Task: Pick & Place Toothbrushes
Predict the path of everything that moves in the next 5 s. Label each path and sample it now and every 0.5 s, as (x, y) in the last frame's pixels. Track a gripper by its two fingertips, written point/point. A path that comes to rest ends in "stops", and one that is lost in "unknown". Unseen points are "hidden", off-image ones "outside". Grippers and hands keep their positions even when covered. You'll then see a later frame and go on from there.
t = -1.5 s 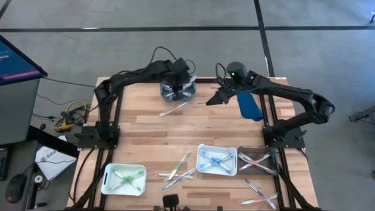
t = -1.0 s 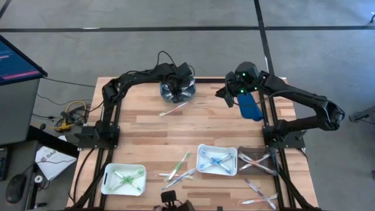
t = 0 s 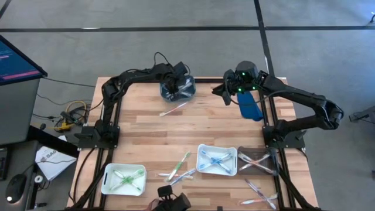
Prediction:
orange toothbrush: (173, 109) (173, 109) (173, 109) (173, 109) (173, 109) (173, 109) (173, 109) (173, 109) (173, 109) (173, 111) (179, 124)
robot's left gripper: (174, 90)/(174, 91) (175, 84)/(177, 89) (179, 73)/(182, 80) (190, 85)/(193, 90) (177, 104)/(177, 104) (169, 108)/(169, 108) (168, 109)/(168, 109) (169, 116)/(169, 116) (169, 113)/(169, 113) (166, 110)/(166, 110) (172, 123)/(172, 123)

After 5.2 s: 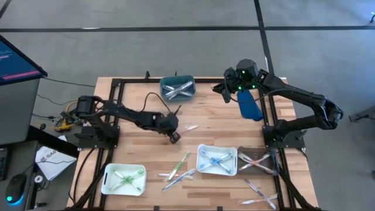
robot's left gripper: (175, 129)/(175, 129) (182, 118)/(182, 119) (181, 128)/(183, 133) (181, 129)/(183, 134) (181, 133)/(182, 139) (178, 133)/(178, 133) (178, 127)/(178, 127) (175, 133)/(175, 133) (176, 135)/(176, 135) (175, 133)/(175, 133) (176, 132)/(176, 132)
robot's right gripper: (212, 90)/(214, 88) (213, 91)/(214, 89) (213, 91)/(214, 89) (214, 93)/(215, 91) (215, 95)/(216, 92) (215, 95)/(216, 92) (211, 97)/(212, 95) (206, 115)/(205, 111) (192, 132)/(192, 123) (190, 135)/(190, 126) (190, 134)/(190, 125)

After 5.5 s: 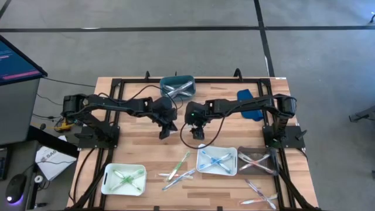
orange toothbrush: (183, 130) (183, 129) (183, 128) (183, 128) (183, 126) (187, 126) (196, 128) (222, 133) (243, 146) (254, 157) (255, 161)
robot's left gripper: (177, 130)/(177, 130) (177, 129)/(177, 129) (177, 128)/(177, 128) (178, 128)/(178, 128) (183, 122)/(183, 122) (184, 120)/(184, 120) (185, 118)/(185, 118) (188, 111)/(188, 111) (190, 118)/(190, 118) stops
robot's right gripper: (190, 131)/(191, 122) (191, 129)/(191, 123) (191, 127)/(191, 124) (193, 127)/(193, 126) (193, 125)/(193, 125) (194, 130)/(194, 129) (203, 130)/(203, 129) (231, 140)/(231, 139) (257, 150)/(257, 150) (269, 164)/(269, 164) (272, 166)/(272, 165)

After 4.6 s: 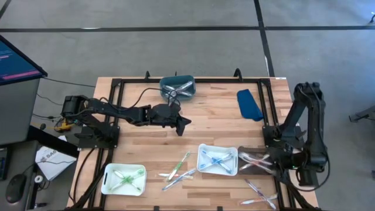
robot's left gripper: (191, 121)/(191, 121) (191, 121)/(191, 121) (191, 123)/(191, 123) (192, 123)/(192, 123) (192, 123)/(192, 124) (192, 123)/(192, 124) (192, 123)/(192, 123) (197, 126)/(197, 126) (188, 150)/(188, 150) (177, 169)/(177, 169) (181, 166)/(182, 166)
robot's right gripper: (271, 165)/(271, 165) (272, 166)/(272, 165) (269, 165)/(270, 160) (266, 167)/(267, 163) (272, 163)/(272, 162) (270, 167)/(270, 167) (268, 166)/(268, 166) (257, 157)/(257, 157) (242, 148)/(242, 148) (229, 136)/(229, 136) (228, 137)/(228, 137)

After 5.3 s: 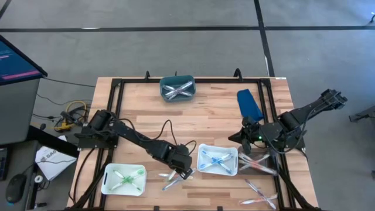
green toothbrush: (179, 166) (179, 166) (178, 164) (162, 166) (147, 169) (132, 171) (130, 174) (128, 176) (127, 178) stops
robot's left gripper: (180, 166)/(182, 168) (178, 161)/(182, 166) (175, 164)/(176, 166) (172, 152)/(172, 152) (143, 164)/(143, 164) (131, 172)/(131, 172) (124, 177)/(125, 177) (125, 177)/(125, 177) (125, 178)/(126, 182) (125, 177)/(126, 182) (133, 167)/(133, 170)
robot's right gripper: (228, 138)/(228, 138) (228, 138)/(228, 138) (229, 139)/(229, 139) (229, 139)/(229, 139) (228, 136)/(228, 136) (225, 128)/(225, 128) (220, 123)/(220, 123) (218, 124)/(218, 124) (218, 124)/(218, 124) (218, 124)/(218, 124) (214, 120)/(214, 120)

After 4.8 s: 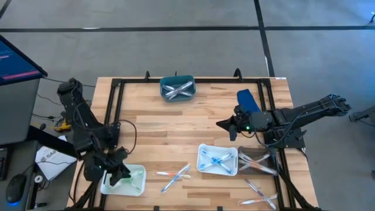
robot's left gripper: (129, 173)/(130, 177) (137, 150)/(137, 153) (148, 153)/(147, 156) (173, 185)/(173, 187) (175, 186)/(175, 186) (172, 186)/(173, 186) (174, 183)/(175, 184) (170, 180)/(174, 183) (169, 180)/(173, 183) (170, 180)/(173, 182) (170, 183)/(171, 184)
robot's right gripper: (216, 123)/(216, 123) (213, 117)/(213, 117) (200, 134)/(200, 134) (214, 148)/(214, 148) (228, 155)/(228, 155) (232, 154)/(232, 154) stops

